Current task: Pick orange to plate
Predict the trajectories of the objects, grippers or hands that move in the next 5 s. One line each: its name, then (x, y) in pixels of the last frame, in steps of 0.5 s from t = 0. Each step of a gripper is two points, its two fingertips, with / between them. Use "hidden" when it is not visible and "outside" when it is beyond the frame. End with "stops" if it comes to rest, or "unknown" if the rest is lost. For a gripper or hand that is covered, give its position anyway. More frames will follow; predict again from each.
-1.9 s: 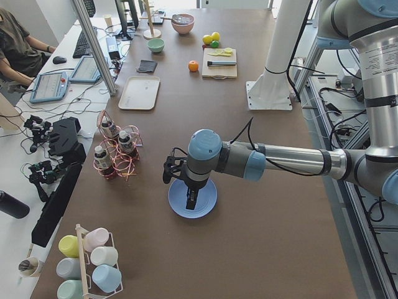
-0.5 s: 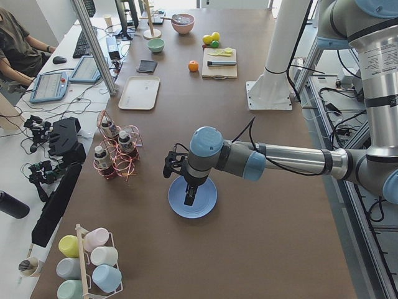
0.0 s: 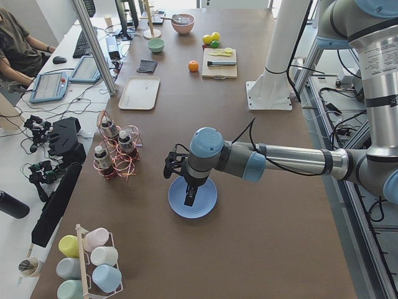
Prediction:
blue plate: (193, 197) (193, 197) (193, 197) (193, 197) (192, 196) (191, 195) (190, 194) (188, 192) (188, 179) (191, 144) (194, 108)
robot's left gripper: (188, 202)/(193, 181) (191, 205)/(196, 184) (192, 211)/(197, 190) (189, 216)/(194, 195) (179, 221)/(183, 201) (177, 222)/(181, 205) (179, 222)/(182, 211) (181, 217)/(181, 215) (177, 199)/(177, 198) (183, 150)/(183, 149) (195, 113)/(195, 112)
robot's right gripper: (210, 9)/(208, 4) (210, 9)/(208, 4) (210, 9)/(208, 4) (209, 11)/(207, 6) (209, 12)/(206, 8) (209, 13)/(207, 9) (210, 13)/(207, 9) (210, 13)/(207, 10) (209, 13)/(206, 10) (206, 16)/(203, 13) (198, 33)/(197, 29)

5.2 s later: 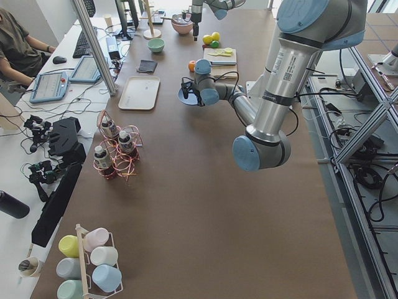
orange: (193, 66) (193, 66) (193, 66) (193, 66) (193, 66) hidden hidden hidden hidden (203, 90) (203, 90)
robot's left gripper: (199, 106)/(199, 106) (205, 103)/(205, 103) (206, 105)/(205, 104) (206, 108)/(205, 100) (207, 108)/(205, 100) (203, 104)/(201, 95) (189, 115)/(188, 105) (185, 120)/(185, 110) (185, 120)/(185, 110) (182, 120)/(183, 109) (169, 136)/(172, 125)
robot's right gripper: (197, 43)/(196, 38) (197, 61)/(196, 56) (195, 68)/(194, 61) (194, 70)/(194, 63) (194, 70)/(193, 65) (191, 69)/(191, 63) (198, 80)/(198, 74) (202, 91)/(202, 85) (203, 94)/(203, 87) (199, 83)/(199, 76) (190, 48)/(189, 42)

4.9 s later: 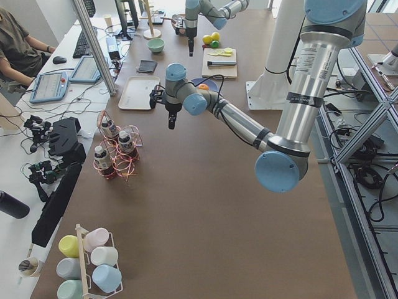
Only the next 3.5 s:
robot's left gripper: (170, 132)/(172, 121) (160, 169)/(167, 154) (159, 181)/(167, 162) (162, 189)/(169, 169) (165, 206)/(171, 184) (168, 215)/(173, 192) (170, 220)/(175, 196) (172, 222)/(176, 198)
robot's right gripper: (191, 53)/(190, 47) (193, 19)/(190, 14) (200, 6)/(197, 2) (200, 3)/outside stops

